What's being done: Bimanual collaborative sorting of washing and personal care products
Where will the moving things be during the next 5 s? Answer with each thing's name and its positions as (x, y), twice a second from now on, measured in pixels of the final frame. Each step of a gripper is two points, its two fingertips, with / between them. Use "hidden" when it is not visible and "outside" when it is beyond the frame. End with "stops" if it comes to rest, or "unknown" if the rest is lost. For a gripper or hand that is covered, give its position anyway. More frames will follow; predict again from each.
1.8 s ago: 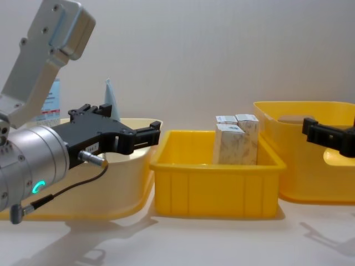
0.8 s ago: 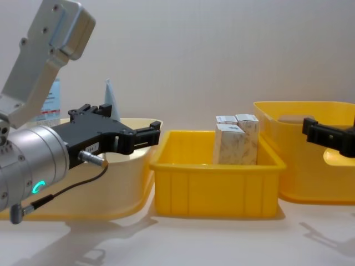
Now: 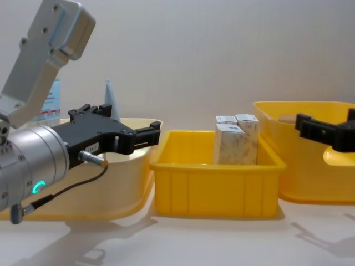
white patterned soap box: (229, 156) (229, 156) (229, 156) (229, 156) (229, 156) (229, 156) (229, 156) (222, 156) (218, 156) (215, 149) (212, 114)
right gripper: (298, 122)/(351, 116) (260, 124)/(311, 118) (225, 128)/(276, 123) (206, 139)/(256, 134) (201, 138)/(252, 133) (196, 137)/(247, 132) (192, 140)/(242, 135) (197, 143)/(234, 139) (200, 145)/(230, 141) (199, 139)/(227, 136) (197, 103)/(226, 101)

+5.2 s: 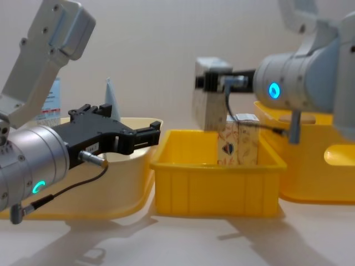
white patterned soap box: (211, 94) (254, 42) (312, 44) (321, 101) (329, 158) (331, 170) stops
left gripper: (107, 110)/(158, 134) (107, 110)/(158, 134) (107, 110)/(158, 134) (107, 110)/(158, 134) (107, 110)/(158, 134) (107, 110)/(158, 134) (107, 110)/(158, 134) (104, 100)/(154, 124) (101, 89)/(149, 112) (97, 83)/(144, 105) (92, 87)/(139, 107)
right gripper: (197, 83)/(226, 80) (240, 28)/(270, 27) (299, 32)/(327, 30) (322, 57)/(340, 55) (346, 81)/(352, 80) outside outside outside outside outside outside

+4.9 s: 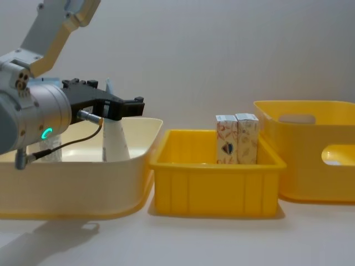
blue and white tube with red logo: (115, 132) (115, 132) (115, 132) (114, 132) (113, 132) (110, 132) (108, 131) (107, 130) (106, 123) (111, 95) (127, 52)
left gripper: (94, 86)/(141, 106) (83, 94)/(129, 110) (87, 99)/(130, 112) (91, 101)/(129, 112) (96, 102)/(127, 111) (104, 104)/(122, 109) (112, 106)/(118, 108) (112, 105)/(118, 107) (112, 96)/(118, 99) (116, 68)/(123, 71) (129, 22)/(136, 24)

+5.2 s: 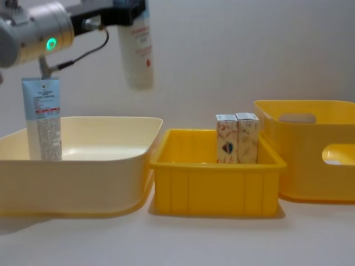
blue and white tube with red logo: (135, 35) (146, 23) (158, 11) (167, 2) (168, 7) (169, 14) (170, 23) (171, 32) (172, 41) (176, 45) (157, 39)
left gripper: (136, 2)/(143, 4) outside outside outside outside outside outside outside (171, 1)/(178, 2) (180, 7)/(186, 9) (162, 3)/(168, 5)
right gripper: outside outside outside outside outside (256, 32)/(299, 27) (225, 21)/(266, 18) (193, 9)/(234, 8) (168, 2)/(207, 2) (166, 14)/(202, 13) (183, 31)/(222, 29)

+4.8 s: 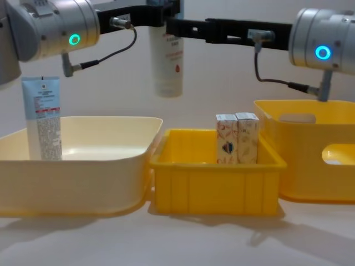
blue and white tube with red logo: (166, 42) (142, 35) (156, 29) (171, 25) (180, 22) (185, 22) stops
left gripper: (171, 5)/(178, 7) (147, 0)/(154, 1) (158, 0)/(164, 0) outside outside outside outside outside outside outside outside
right gripper: (168, 27)/(207, 25) (207, 37)/(243, 35) (195, 35)/(231, 34) (182, 42)/(218, 39) (168, 43)/(206, 38) (156, 41)/(201, 33) (155, 40)/(202, 29) (159, 38)/(197, 30) (162, 37)/(195, 30) stops

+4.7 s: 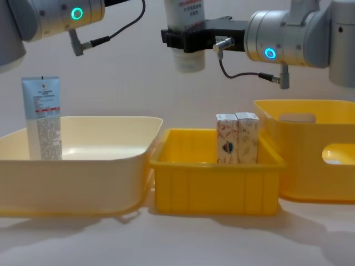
blue and white tube with red logo: (185, 21) (186, 20) (188, 19) (199, 17) (252, 11) (306, 5) (309, 22) (312, 34) (326, 96) (341, 157) (341, 157)
right gripper: (163, 36)/(194, 30) (164, 36)/(195, 30) (164, 35)/(196, 29) (176, 34)/(208, 28) (229, 28)/(262, 23) (282, 23)/(316, 18) (287, 44)/(321, 39) (292, 59)/(326, 53) (293, 61)/(332, 55) (293, 63)/(339, 58) (293, 63)/(339, 58)

